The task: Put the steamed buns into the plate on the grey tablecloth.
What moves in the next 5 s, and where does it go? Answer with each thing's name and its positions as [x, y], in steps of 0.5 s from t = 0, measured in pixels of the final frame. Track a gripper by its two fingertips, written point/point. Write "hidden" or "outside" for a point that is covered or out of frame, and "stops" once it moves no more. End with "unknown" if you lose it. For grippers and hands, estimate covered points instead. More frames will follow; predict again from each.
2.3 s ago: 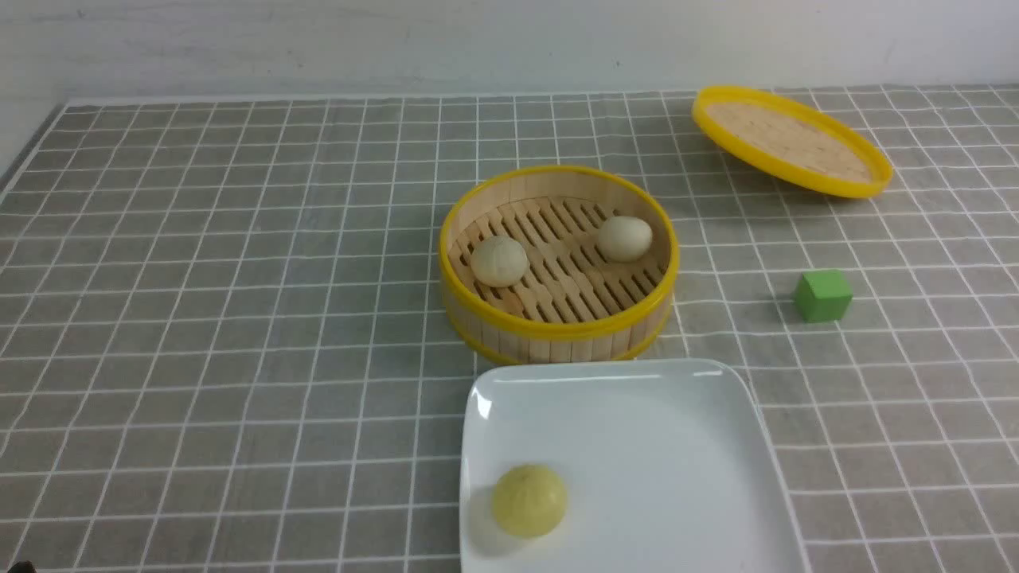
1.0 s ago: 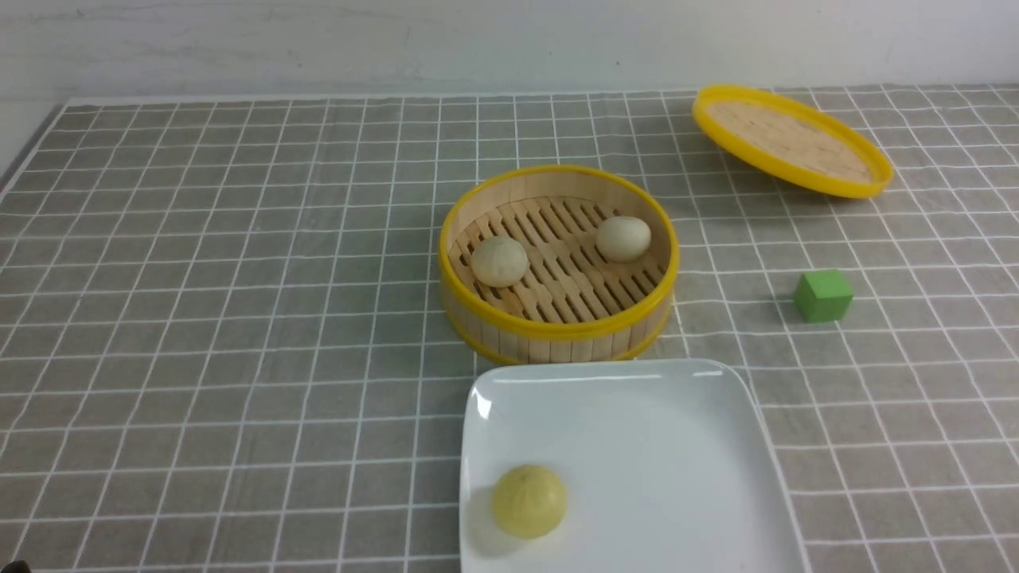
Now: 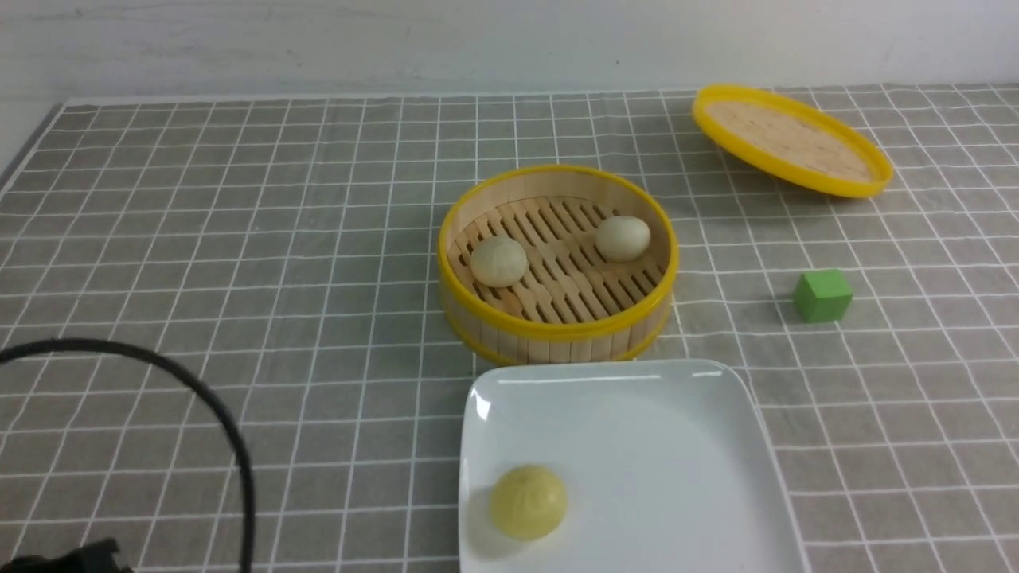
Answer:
white steamed bun: [624, 239] [624, 239] [624, 239] [685, 262] [747, 285] [713, 443] [710, 512] [705, 507] stops
robot's left gripper: outside outside outside outside outside/[190, 565] [159, 568]/[194, 550] [308, 334]/[338, 321] [488, 248]/[532, 252] [489, 264]/[508, 266] [480, 170]/[481, 170] [494, 233]/[528, 235]
robot's right gripper: outside [777, 349]/[801, 351] [633, 227]/[666, 218] [630, 241]/[635, 239] [754, 255]/[757, 254] [692, 478]/[727, 461] [904, 432]/[904, 432] [998, 530]/[998, 530] [970, 511]/[971, 511] outside outside

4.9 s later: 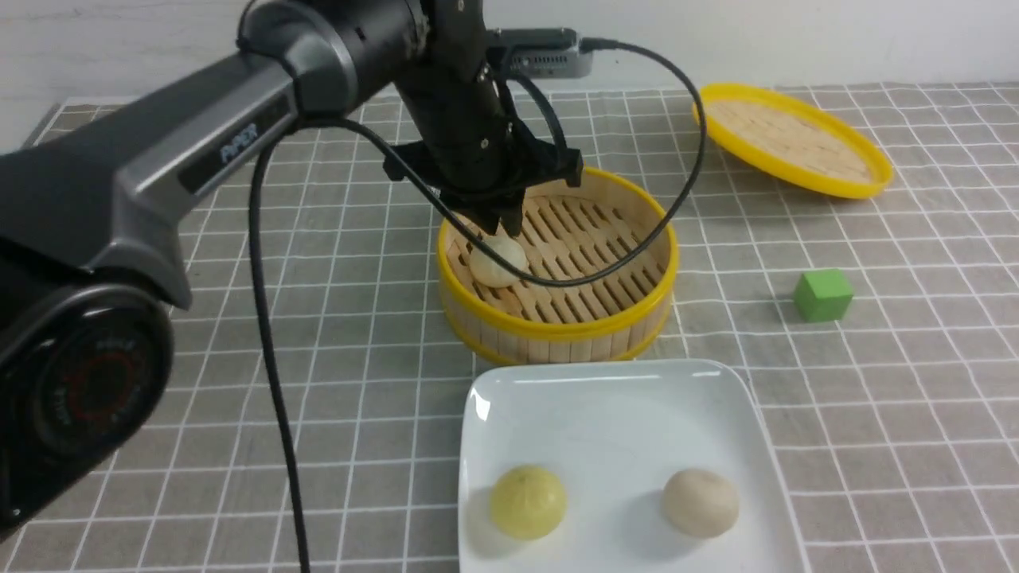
white steamed bun: [500, 261] [500, 264] [515, 271] [557, 436] [563, 425] stops
robot's left gripper: [499, 224]/[518, 225] [483, 258]/[524, 265] [506, 179]/[510, 180] [552, 418]/[578, 425] [550, 364]/[615, 377] [522, 341]/[584, 356] [536, 312]/[536, 312] [530, 303]/[531, 303] [517, 292]/[520, 293] [387, 197]/[390, 198] [103, 372]/[107, 372]

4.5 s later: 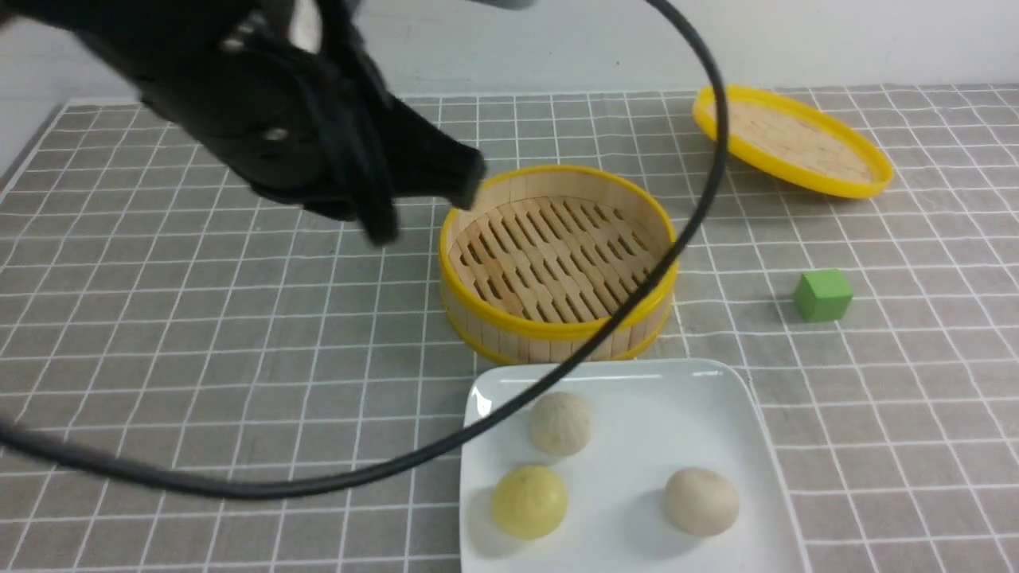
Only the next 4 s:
robot's left gripper: [370, 196]/[374, 197] [99, 375]/[102, 375] [133, 449]/[139, 451] [112, 503]/[121, 505] [7, 566]/[18, 564] outside outside outside outside

